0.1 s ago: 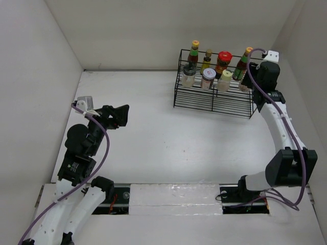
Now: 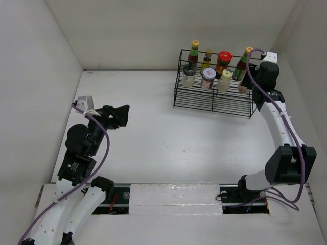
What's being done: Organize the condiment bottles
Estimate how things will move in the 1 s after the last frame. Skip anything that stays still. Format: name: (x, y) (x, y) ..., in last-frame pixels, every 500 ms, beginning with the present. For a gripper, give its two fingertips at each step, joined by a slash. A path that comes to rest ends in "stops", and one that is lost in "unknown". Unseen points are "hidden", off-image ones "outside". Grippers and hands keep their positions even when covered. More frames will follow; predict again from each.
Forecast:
right gripper: (242, 84)/(253, 87) (233, 86)/(245, 90) (218, 96)/(230, 98)

